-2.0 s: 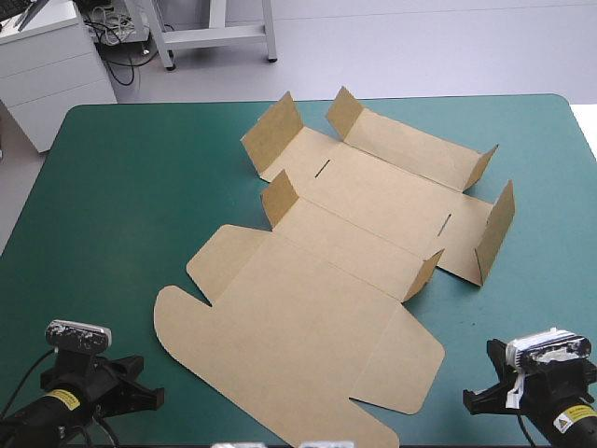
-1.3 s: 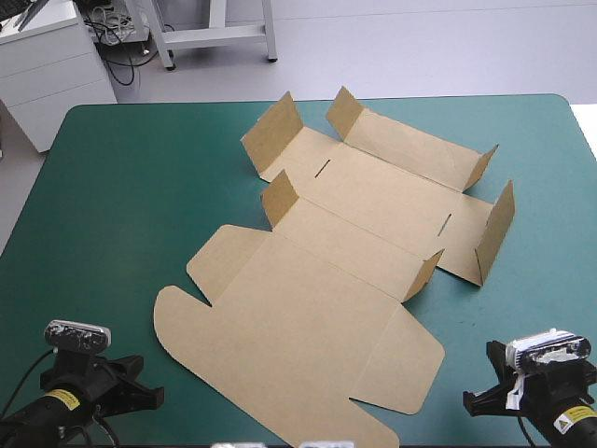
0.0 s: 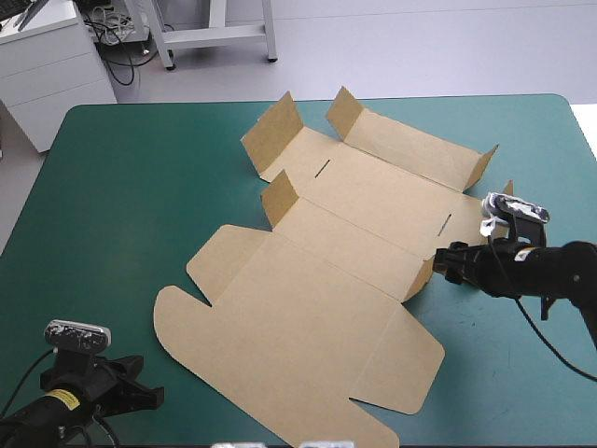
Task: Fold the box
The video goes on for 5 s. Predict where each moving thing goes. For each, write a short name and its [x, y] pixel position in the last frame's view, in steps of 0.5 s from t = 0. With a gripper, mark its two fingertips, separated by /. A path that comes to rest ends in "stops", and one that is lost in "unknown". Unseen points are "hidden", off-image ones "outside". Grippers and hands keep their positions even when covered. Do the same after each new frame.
brown cardboard box: [336, 269] [336, 269] [336, 269] [330, 272] [323, 276] [354, 276] [346, 248] [338, 263] [333, 268] [331, 286] [335, 292]
left gripper: [162, 398]/[142, 362] [162, 398]/[142, 362] [162, 398]/[142, 362] [162, 398]/[142, 362] [162, 397]/[142, 362] [152, 383]/[131, 341] [145, 381]/[124, 331] stops
right gripper: [436, 264]/[452, 250] [414, 256]/[425, 238] [414, 259]/[422, 245] [419, 261]/[425, 252] [425, 261]/[427, 256] [427, 212]/[430, 207] [390, 150]/[387, 146] [348, 162]/[344, 157] [339, 168]/[335, 163] [333, 185]/[328, 178] [347, 192]/[341, 175]

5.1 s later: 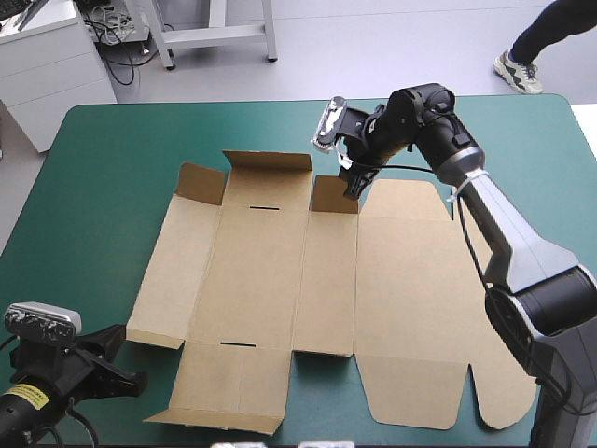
left gripper: [145, 381]/[124, 331] [145, 381]/[124, 331] [145, 381]/[124, 331] [145, 381]/[124, 331] [148, 377]/[128, 330] [168, 339]/[158, 306] [163, 300]/[157, 281] [146, 267]/[141, 258] [129, 234]/[125, 235] [135, 238]/[129, 241] [155, 266]/[147, 274]
right gripper: [349, 193]/[342, 175] [401, 167]/[421, 150] [446, 212]/[477, 190] [480, 316]/[512, 277] [498, 384]/[532, 337] [501, 399]/[536, 350] stops

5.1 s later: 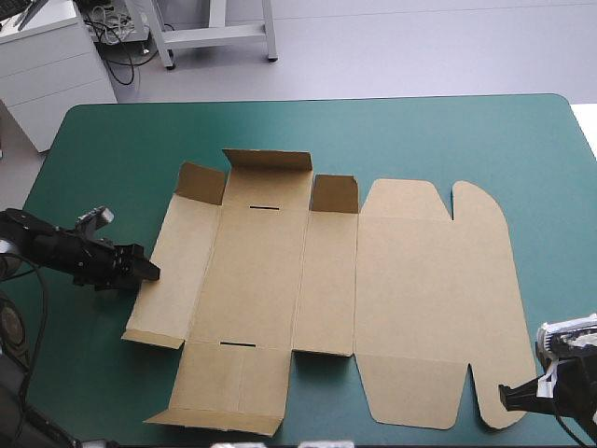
brown cardboard box: [336, 293] [336, 293] [336, 292] [338, 292] [342, 290] [350, 263] [371, 248] [361, 278] [346, 303] [345, 314] [337, 310]
left gripper: [160, 273]/[151, 283] [178, 280]/[170, 286] [186, 283]/[180, 288] [192, 285]/[186, 289] [193, 286]/[188, 289] [207, 241]/[202, 243] [229, 195]/[225, 194] [270, 191]/[266, 187] [280, 192]/[278, 187] [293, 198]/[293, 192] [284, 199]/[284, 194]

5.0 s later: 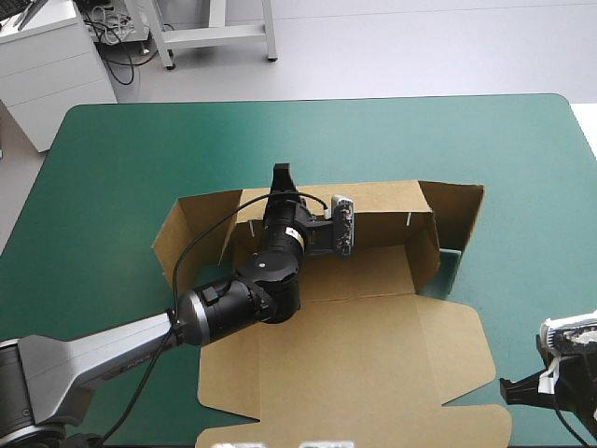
brown cardboard box: [338, 310] [332, 311] [329, 312] [329, 312] [329, 312] [329, 312] [326, 312] [324, 314] [322, 315] stops
right gripper: [502, 390]/[538, 342] [502, 387]/[539, 340] [507, 366]/[544, 321] [489, 271]/[515, 254] [470, 180]/[486, 188] [445, 150]/[458, 160] [440, 174]/[449, 184] [440, 203]/[448, 214] [434, 238]/[444, 249] [420, 263]/[431, 271] [403, 269]/[412, 276]

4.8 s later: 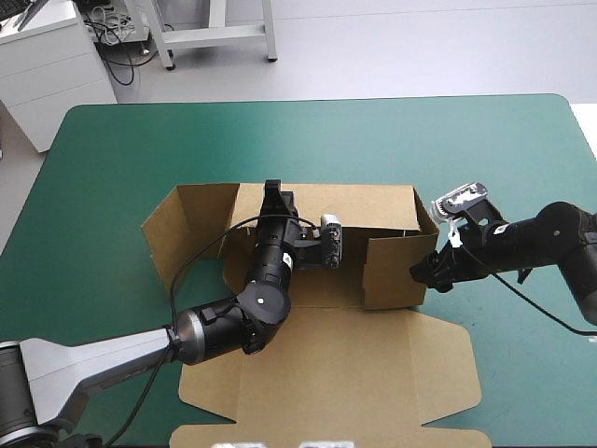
brown cardboard box: [319, 317] [318, 317] [318, 317] [327, 315] [337, 312] [353, 306] [358, 304] [356, 305] [353, 307] [353, 305] [352, 298]
left gripper: [278, 204]/[278, 198] [278, 204]/[278, 198] [278, 206]/[278, 199] [289, 216]/[288, 196] [300, 226]/[298, 194] [312, 285]/[281, 189] [284, 265]/[230, 166] [230, 253]/[180, 179] [172, 260]/[135, 212] [145, 258]/[105, 217] [139, 255]/[96, 215]
right gripper: [411, 273]/[422, 279] [389, 264]/[398, 270] [394, 253]/[402, 261] [401, 251]/[409, 249] [408, 249]/[416, 238] [416, 238]/[425, 231] [418, 234]/[428, 230] [416, 235]/[426, 230] [413, 235]/[423, 231] [404, 204]/[418, 204] [391, 186]/[404, 192]

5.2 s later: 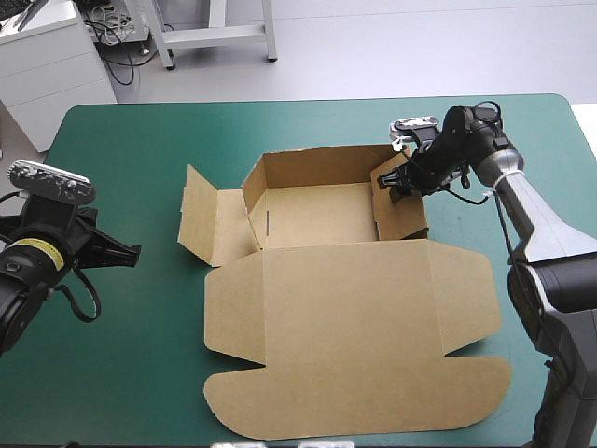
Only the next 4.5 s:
brown cardboard box: [350, 295] [351, 296] [351, 296] [351, 296] [351, 295] [353, 293] [368, 274] [384, 254] [385, 249] [380, 249]
left gripper: [139, 254]/[96, 214] [139, 254]/[96, 214] [139, 254]/[96, 214] [139, 254]/[96, 214] [139, 254]/[96, 214] [139, 254]/[96, 214] [138, 255]/[95, 217] [137, 255]/[94, 220] [148, 253]/[116, 225] [163, 250]/[148, 230]
right gripper: [384, 186]/[396, 195] [396, 163]/[404, 172] [407, 152]/[419, 161] [407, 165]/[419, 173] [405, 182]/[417, 189] [405, 197]/[416, 202] [431, 175]/[444, 179] [457, 153]/[472, 156] [467, 150]/[480, 147] [470, 154]/[479, 144]

